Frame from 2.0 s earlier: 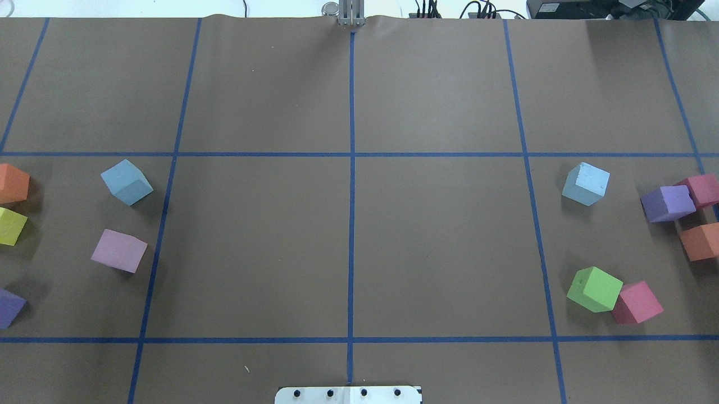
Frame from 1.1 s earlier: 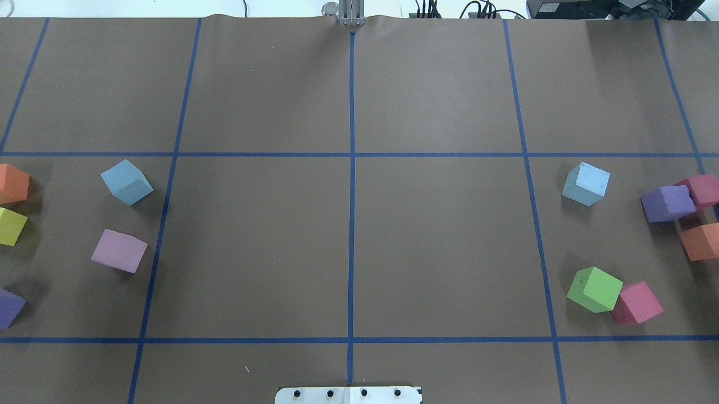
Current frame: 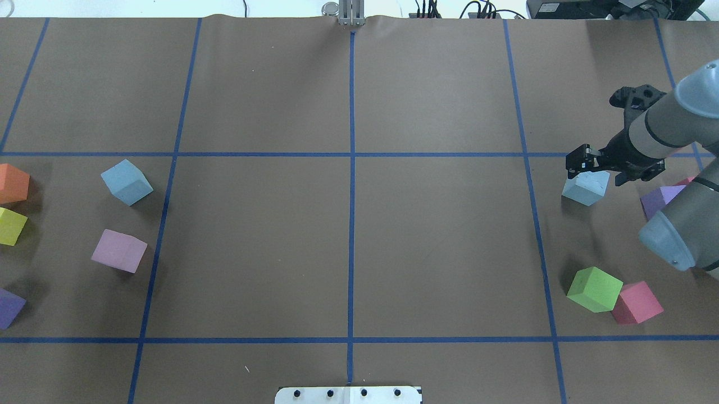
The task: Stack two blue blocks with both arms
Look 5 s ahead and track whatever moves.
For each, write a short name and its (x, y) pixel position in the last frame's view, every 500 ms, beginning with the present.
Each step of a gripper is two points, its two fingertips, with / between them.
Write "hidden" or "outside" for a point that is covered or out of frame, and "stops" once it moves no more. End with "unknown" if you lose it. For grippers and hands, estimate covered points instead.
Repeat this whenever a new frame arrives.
light blue block: (585, 184) (585, 184) (585, 184) (585, 183) (554, 164) (429, 187) (390, 204) (360, 222) (354, 226) stops
robot's right gripper: (570, 175)/(614, 181) (568, 178)/(611, 182) (569, 180)/(610, 184) (570, 180)/(597, 182) (516, 160)/(542, 161) (414, 182)/(440, 181) (339, 215)/(366, 214) (339, 226)/(365, 224) (342, 226)/(368, 224) (340, 226)/(367, 223) (323, 203)/(367, 202)

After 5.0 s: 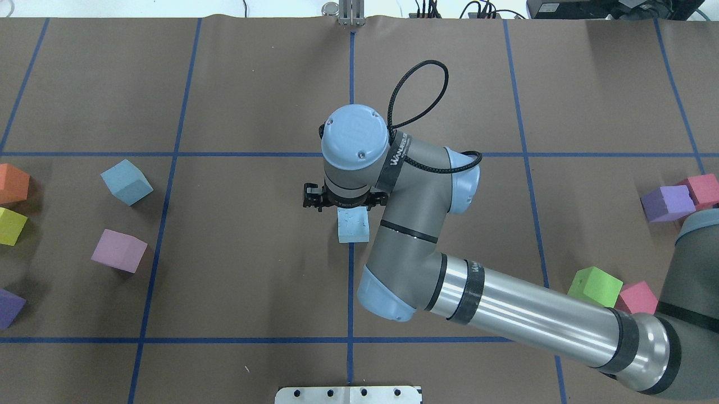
light blue block: (127, 182) (127, 182) (127, 182) (127, 182) (127, 182) (127, 182) (127, 182) (127, 182) (127, 182) (141, 177) (176, 168)
robot's left gripper: outside outside outside/(20, 110) (51, 126)/(91, 135) (98, 147)/(134, 161) (112, 149)/(138, 173) (113, 154)/(137, 179) (119, 165)/(142, 189) (123, 175)/(144, 198) (134, 181)/(148, 196) (185, 169)/(205, 176)
robot's right gripper: (323, 209)/(367, 208) (373, 123)/(420, 128) (555, 85)/(602, 78) outside outside outside outside outside outside outside outside

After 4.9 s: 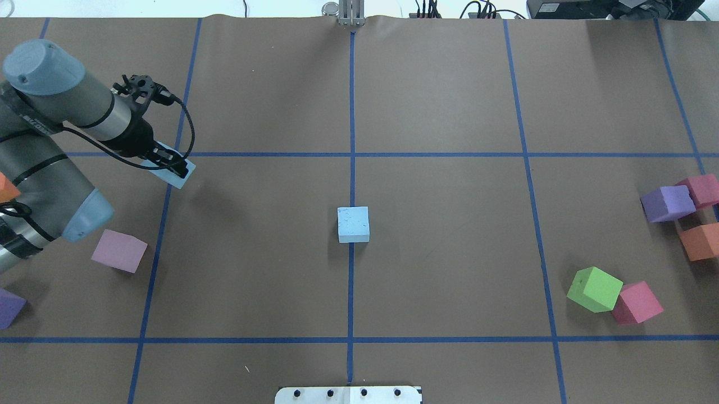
light blue block: (169, 166) (239, 185) (310, 204) (357, 217) (356, 218) (354, 216) stops
robot's left gripper: (177, 168)/(197, 176) (256, 187)/(281, 187) (323, 217)/(351, 212) (346, 227)/(373, 223) (342, 227)/(369, 224) (342, 222)/(369, 219) (344, 219)/(370, 216) (344, 222)/(370, 219) (342, 220)/(368, 216) (334, 218)/(378, 212) (308, 184)/(356, 178)

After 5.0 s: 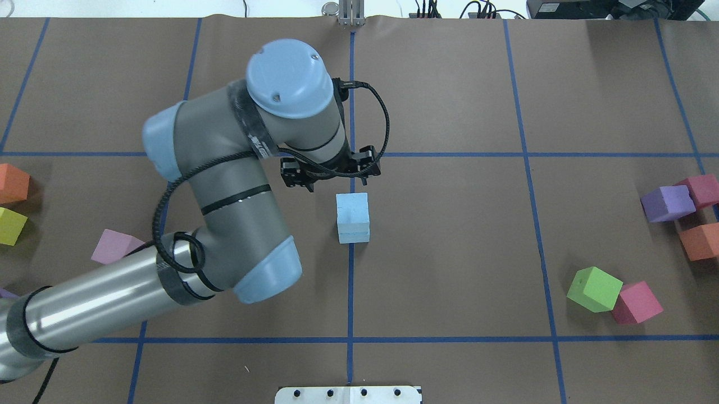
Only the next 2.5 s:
robot's left gripper: (315, 189)/(364, 183) (178, 146)/(224, 152) outside/(37, 149) outside outside outside

